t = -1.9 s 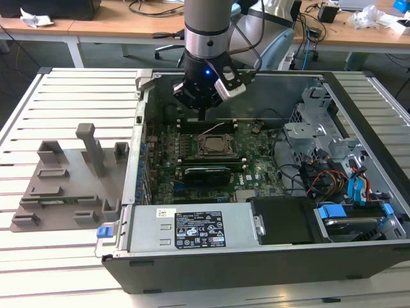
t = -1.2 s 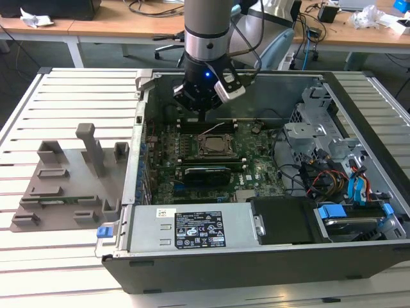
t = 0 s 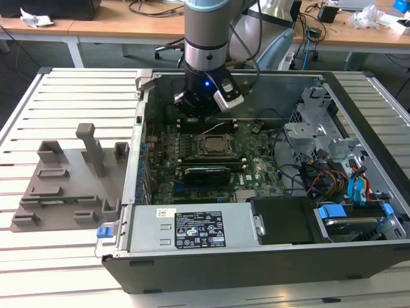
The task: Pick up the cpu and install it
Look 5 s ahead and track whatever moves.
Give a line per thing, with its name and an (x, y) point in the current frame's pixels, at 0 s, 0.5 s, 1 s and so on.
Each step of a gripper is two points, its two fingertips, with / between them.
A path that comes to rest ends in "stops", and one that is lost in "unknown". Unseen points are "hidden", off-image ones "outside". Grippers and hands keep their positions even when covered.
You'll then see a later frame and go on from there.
gripper: (201, 127)/(201, 127) (201, 129)/(201, 129) (202, 132)/(202, 132) (203, 132)/(203, 132) (203, 131)/(203, 131) (204, 131)/(204, 131) (206, 132)/(206, 132) (208, 133)/(208, 133) (212, 133)/(212, 133) (214, 134)/(214, 134) (215, 134)/(215, 135)

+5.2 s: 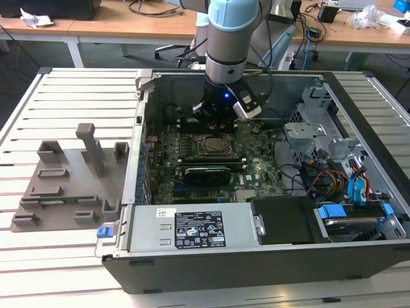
gripper: (216, 135)/(216, 135) (218, 134)/(218, 134) (219, 134)/(219, 134) (219, 133)/(219, 133) (220, 139)/(220, 139) (221, 144)/(221, 144) (222, 139)/(222, 139) (222, 135)/(222, 135) (223, 132)/(223, 132) (224, 128)/(223, 128) (224, 128)/(223, 128)

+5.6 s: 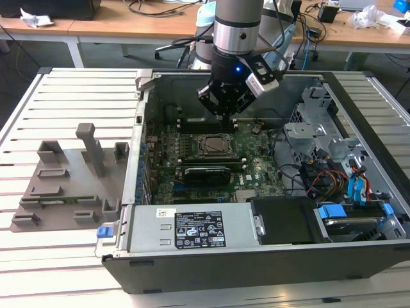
gripper: (224, 128)/(223, 128) (224, 130)/(224, 130) (225, 134)/(224, 134) (225, 137)/(225, 138) (226, 141)/(226, 141) (226, 141)/(225, 141) (225, 137)/(225, 137) (224, 142)/(224, 142) (218, 147)/(218, 147) (212, 152)/(212, 152) (205, 157)/(204, 157)

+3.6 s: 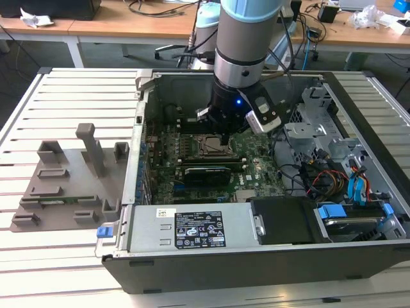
gripper: (224, 143)/(223, 143) (217, 148)/(216, 148) (210, 153)/(210, 153) (203, 157)/(203, 157) (197, 157)/(196, 157) (196, 156)/(196, 156) (197, 154)/(196, 154) (202, 153)/(201, 153) (209, 148)/(208, 148) (215, 145)/(215, 145) (216, 138)/(216, 138)

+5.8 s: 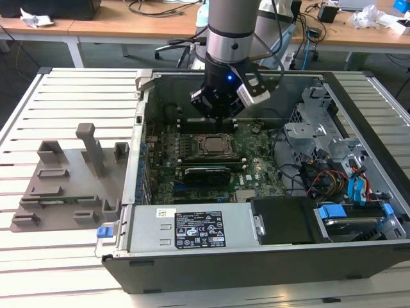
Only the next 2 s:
gripper: (217, 129)/(217, 129) (218, 123)/(218, 123) (219, 117)/(219, 117) (220, 112)/(219, 112) (220, 112)/(219, 112)

